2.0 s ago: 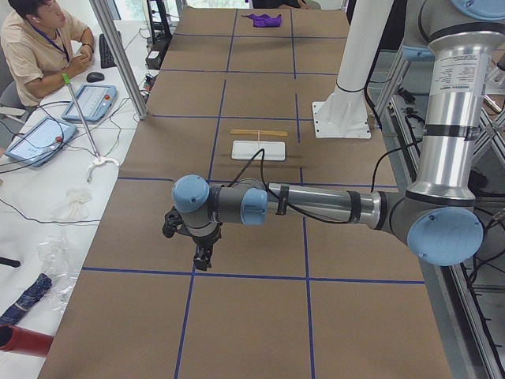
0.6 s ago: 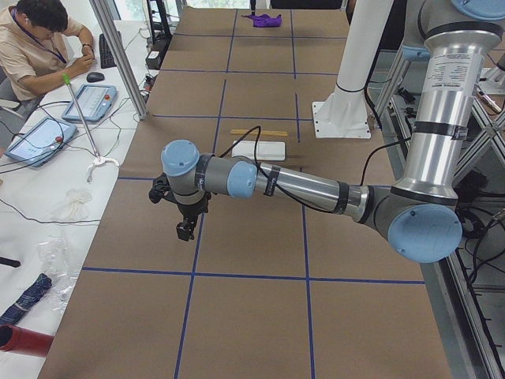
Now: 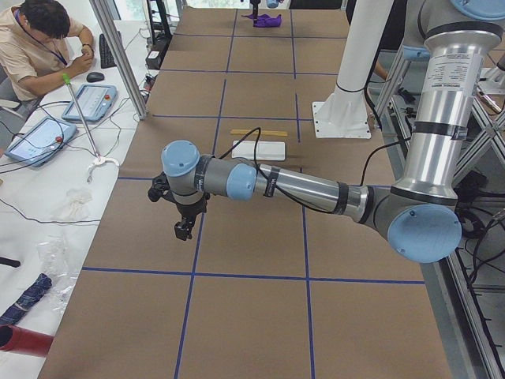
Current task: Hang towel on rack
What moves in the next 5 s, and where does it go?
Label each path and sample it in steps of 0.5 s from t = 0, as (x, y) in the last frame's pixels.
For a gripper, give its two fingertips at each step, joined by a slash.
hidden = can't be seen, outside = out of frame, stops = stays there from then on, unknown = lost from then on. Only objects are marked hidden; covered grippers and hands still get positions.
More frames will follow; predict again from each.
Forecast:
purple towel: (266, 21) (266, 21) (266, 21) (266, 21) (266, 21) (265, 21) (250, 24) (235, 36) (227, 50) (233, 62) (238, 73)
robot's left gripper: (189, 237)/(203, 213) (188, 238)/(203, 214) (189, 237)/(203, 213) (189, 236)/(203, 213) (188, 234)/(203, 211) (188, 234)/(203, 210) (188, 224)/(203, 201) (186, 193)/(198, 170) (198, 141)/(202, 118) (215, 107)/(212, 86) (232, 87)/(223, 69)
robot's right gripper: (255, 21)/(255, 14) (254, 22)/(255, 16) (255, 26)/(256, 19) (254, 26)/(255, 21) (253, 23)/(253, 22) (253, 20)/(253, 20) (243, 11)/(243, 11) (231, 6)/(231, 6) (222, 17)/(222, 17) (231, 39)/(231, 39) (237, 54)/(237, 54)

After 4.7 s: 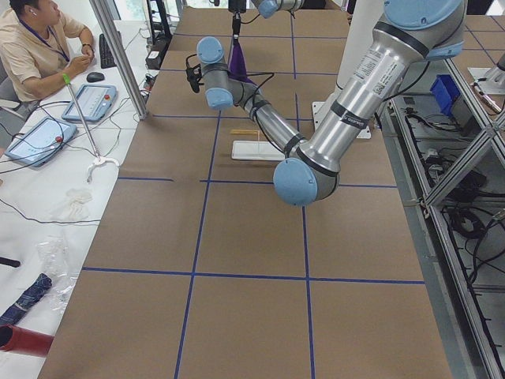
purple towel: (238, 67) (239, 77) (241, 86) (241, 89) (241, 90) (241, 92) (239, 97) hidden hidden hidden (254, 138)
robot's left gripper: (223, 98)/(217, 78) (233, 84)/(224, 66) (237, 80)/(228, 64) (240, 78)/(234, 67) (239, 74)/(237, 70) (239, 72)/(238, 71) (242, 78)/(242, 78) (252, 98)/(252, 98) (256, 119)/(256, 119) (251, 146)/(251, 145) (246, 160)/(245, 144)
robot's right gripper: (235, 46)/(235, 46) (239, 57)/(239, 57) (241, 60)/(241, 60) (241, 61)/(241, 61) (242, 61)/(242, 61) (241, 62)/(241, 62) (245, 58)/(242, 58) (243, 49)/(238, 48) (241, 47)/(236, 46) (239, 45)/(235, 44) (237, 43)/(234, 41)

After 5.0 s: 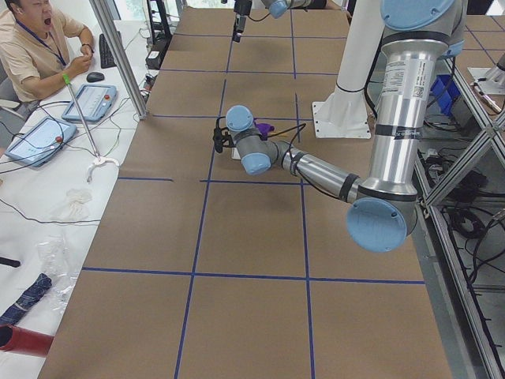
robot's left gripper: (246, 160)/(245, 144) (231, 169)/(233, 148) (197, 210)/(208, 189) (179, 262)/(196, 239) (197, 285)/(209, 257) (204, 288)/(213, 259) (204, 287)/(214, 258) (205, 285)/(214, 257) (210, 288)/(220, 259) (213, 284)/(223, 255) (210, 277)/(220, 249)
robot's right gripper: (237, 43)/(234, 41) (228, 31)/(229, 28) (227, 24)/(227, 17) (233, 8)/(232, 0) (244, 6)/outside (246, 6)/outside (244, 9)/(243, 2) (244, 13)/(242, 7) stops

